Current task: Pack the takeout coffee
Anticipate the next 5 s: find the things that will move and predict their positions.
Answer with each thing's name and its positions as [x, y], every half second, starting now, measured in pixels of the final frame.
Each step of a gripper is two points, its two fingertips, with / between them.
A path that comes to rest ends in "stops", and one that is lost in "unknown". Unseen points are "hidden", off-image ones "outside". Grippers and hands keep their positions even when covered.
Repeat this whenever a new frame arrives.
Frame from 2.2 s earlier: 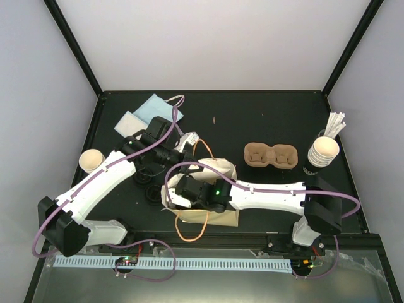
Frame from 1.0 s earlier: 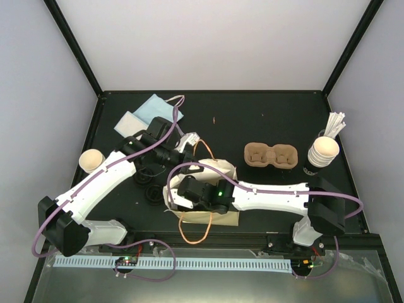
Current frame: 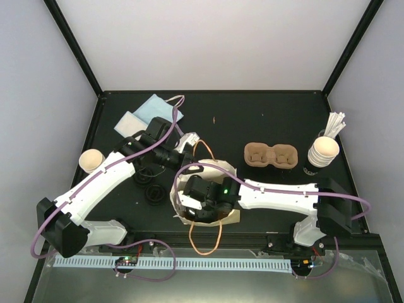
cream paper bag with handles: [206, 193] [210, 195] [212, 194] [212, 194] [213, 179] [213, 159] [207, 137] [205, 128] stops
coffee cup with black lid: hidden hidden [200, 205] [200, 203] [200, 189] [200, 171] [198, 149] [195, 141] stops
robot's left gripper: [202, 170]/[202, 170] [201, 171]/[201, 171] [202, 166]/[202, 166] [202, 166]/[202, 166] [199, 159]/[199, 159] [198, 137]/[198, 137] [187, 116]/[187, 116] [188, 110]/[191, 109] [177, 110]/[193, 105] [160, 113]/[179, 112] [136, 162]/[158, 157]
robot's right gripper: [198, 218]/[199, 192] [204, 212]/[206, 185] [203, 193]/[212, 166] [207, 166]/[224, 143] [211, 169]/[228, 143] [251, 133]/[281, 124] [262, 136]/[292, 133] [254, 145]/[281, 142] [251, 147]/[278, 143] [249, 148]/[277, 146] [249, 155]/[275, 154]

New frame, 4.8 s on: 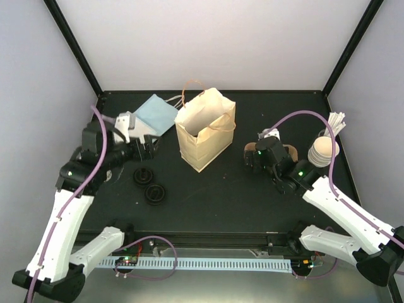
robot's left gripper: [140, 140]/[162, 139] [124, 172]/[147, 164] [100, 152]/[124, 145] [91, 153]/[106, 146] [98, 157]/[108, 152] [102, 159]/[105, 157] [100, 157]/[101, 157] [100, 156]/[100, 156] [96, 160]/[105, 154] [100, 158]/[101, 157] [98, 155]/[98, 155]
robot's right gripper: [247, 153]/[274, 151] [246, 159]/[271, 158] [245, 162]/[270, 161] [244, 165]/[268, 163] [243, 165]/[267, 164] [241, 165]/[265, 163] stops

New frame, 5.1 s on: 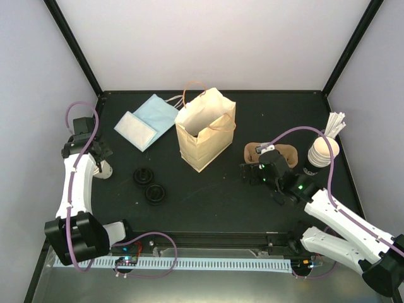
short stack of white paper cups: [98, 167] [101, 168] [105, 170] [110, 170] [123, 169] [115, 168] [118, 163] [122, 164] [125, 167] [128, 170] [129, 168]
single white paper cup: [93, 165] [97, 166] [100, 167] [105, 167] [118, 167] [110, 166] [112, 161] [117, 161] [120, 164] [123, 166] [125, 161]
black plastic lid: [143, 176] [143, 176] [143, 176] [144, 176] [149, 176] [151, 175] stops
robot's left gripper: [98, 155]/[98, 155] [103, 155]/[103, 155] [108, 153]/[108, 153] [112, 157]/[112, 157] [123, 156]/[123, 156] [113, 154]/[113, 154] [113, 145]/[113, 145] [116, 148]/[116, 148] [119, 153]/[119, 153] [126, 153]/[126, 153] [126, 154]/[126, 154]
robot's right gripper: [240, 167]/[263, 164] [239, 167]/[263, 164] [231, 171]/[253, 166] [228, 172]/[249, 166] stops

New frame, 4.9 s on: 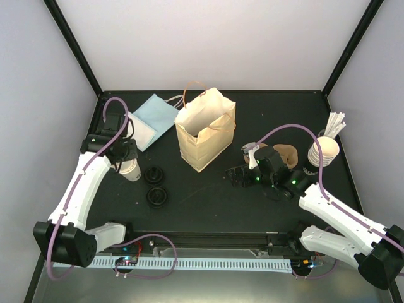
single white paper cup: [126, 163] [121, 148] [141, 156] [180, 186] [193, 189] [199, 187] stops
robot's left gripper: [127, 153]/[127, 153] [121, 146]/[121, 146] [139, 152]/[139, 152] [182, 188]/[182, 188] [200, 193]/[200, 193] [207, 193]/[207, 193] [206, 191]/[210, 195] [203, 183]/[215, 195] [163, 174]/[188, 180] [147, 193]/[172, 194] [148, 197]/[171, 197]
robot's right gripper: [226, 172]/[246, 166] [226, 172]/[246, 166] [226, 170]/[247, 163] [230, 167]/[252, 163] [240, 165]/[263, 164] [241, 168]/[265, 168] [241, 169]/[264, 168] [239, 171]/[262, 169] [235, 167]/[258, 164] [233, 170]/[255, 166] [232, 170]/[255, 166]

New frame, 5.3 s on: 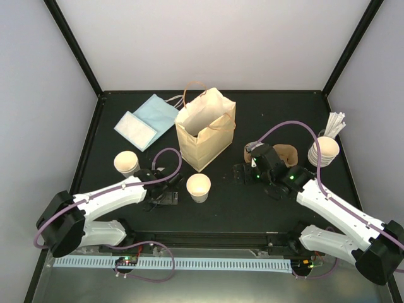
black plastic lid: hidden hidden hidden hidden hidden hidden [168, 190] [181, 188] [194, 186] [199, 185] [200, 184]
robot's left gripper: [149, 196]/[172, 197] [147, 194]/[170, 195] [148, 192]/[168, 193] [148, 193]/[169, 193] [149, 194]/[167, 194] [147, 194]/[165, 193] [162, 188]/[179, 188] [179, 183]/[195, 187] [189, 176]/[205, 184] [192, 177]/[207, 186] [193, 176]/[209, 186]

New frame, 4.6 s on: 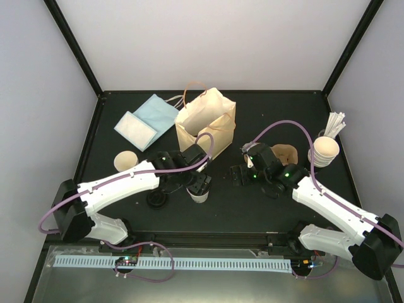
robot's right gripper: [229, 173]/[250, 168] [229, 173]/[250, 168] [228, 173]/[250, 168] [228, 173]/[250, 168] [228, 173]/[250, 168] [228, 174]/[250, 169] [228, 174]/[249, 169] [228, 174]/[249, 169] [225, 176]/[246, 170] [220, 179]/[229, 178] [216, 180]/[216, 180]

